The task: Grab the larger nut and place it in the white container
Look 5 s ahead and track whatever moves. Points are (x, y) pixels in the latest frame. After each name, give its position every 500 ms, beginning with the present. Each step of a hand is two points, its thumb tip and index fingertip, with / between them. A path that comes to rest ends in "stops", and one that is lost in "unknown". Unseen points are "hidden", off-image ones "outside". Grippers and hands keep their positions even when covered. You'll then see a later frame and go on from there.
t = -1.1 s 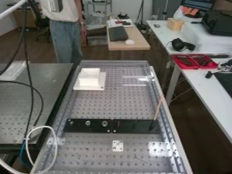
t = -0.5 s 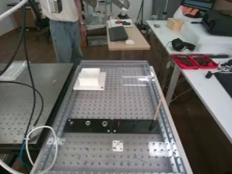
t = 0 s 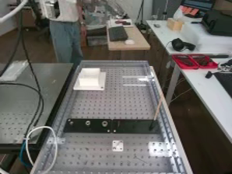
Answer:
five-fingered robot hand: (95, 26)/(125, 17) (88, 56)/(114, 51) (82, 86)/(104, 84) (77, 112)/(95, 115) (77, 122)/(91, 125) (79, 123)/(89, 124) (83, 122)/(90, 121) (84, 123)/(90, 122) stops
human hand (black glove) on the left: outside outside (54, 7)/(58, 10) (55, 13)/(59, 16) (56, 18)/(59, 21) (56, 19)/(60, 21) (57, 20)/(61, 23) (57, 21)/(60, 23) stops

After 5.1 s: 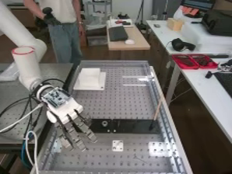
five-fingered robot hand: (84, 124)/(90, 124) (85, 124)/(90, 124) (85, 124)/(91, 124) (89, 114)/(95, 113) (96, 91)/(103, 89) (102, 69)/(109, 67) (98, 67)/(106, 65) (92, 69)/(100, 68) (94, 68)/(108, 65) (107, 48)/(130, 42) (119, 48)/(147, 40)
human hand (black glove) on the left: (57, 22)/(61, 24) (58, 22)/(62, 25) (59, 22)/(62, 25) (61, 17)/(64, 18) (63, 10)/(68, 9) (63, 8)/(68, 7) (62, 9)/(67, 8) (61, 10)/(65, 9) outside outside outside
human hand (bare) on the right: (80, 33)/(81, 36) (80, 33)/(81, 36) (80, 33)/(81, 36) (80, 33)/(81, 37) (80, 33)/(81, 36) (79, 32)/(81, 35) (79, 32)/(81, 35) (79, 33)/(81, 35) (92, 31)/(95, 34) (109, 34)/(117, 34) outside

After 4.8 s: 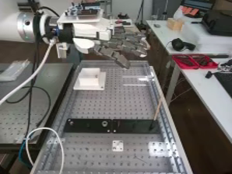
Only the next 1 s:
five-fingered robot hand: (118, 45)/(145, 37) (121, 52)/(150, 43) (121, 46)/(149, 39)

